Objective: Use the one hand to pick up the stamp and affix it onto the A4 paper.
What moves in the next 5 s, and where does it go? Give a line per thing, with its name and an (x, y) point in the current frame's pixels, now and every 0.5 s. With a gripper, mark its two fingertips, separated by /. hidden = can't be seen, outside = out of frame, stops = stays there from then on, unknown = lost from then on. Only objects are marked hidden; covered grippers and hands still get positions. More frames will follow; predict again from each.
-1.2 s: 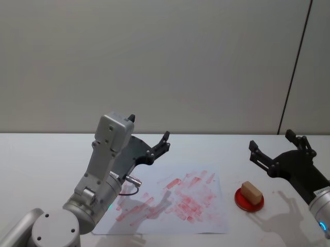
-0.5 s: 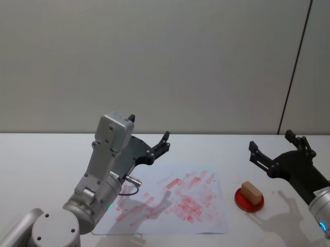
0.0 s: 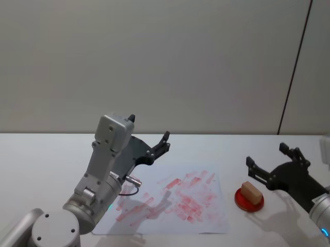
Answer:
wooden block stamp: (252, 193) (252, 193) (252, 193) (252, 193) (252, 189) (244, 180) (227, 179) (216, 191) (214, 201) (214, 205) (218, 195)
robot's right gripper: (250, 161)/(281, 147) (247, 181)/(275, 165) (244, 195)/(270, 179) (245, 197)/(263, 186) (249, 192)/(255, 189) (242, 181)/(248, 178) (222, 181)/(228, 176) (213, 196)/(218, 191) (211, 205)/(216, 201) (212, 210)/(217, 206) (214, 210)/(219, 206)

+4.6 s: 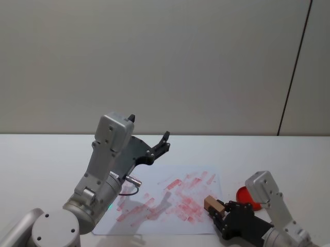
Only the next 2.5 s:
wooden block stamp: (214, 206) (219, 192) (229, 179) (243, 177) (252, 185) (256, 191)
robot's right gripper: (212, 211)/(217, 206) (215, 207)/(220, 202) (226, 178)/(232, 174) (241, 179)/(247, 175) (249, 188)/(255, 184) (249, 193)/(260, 186)

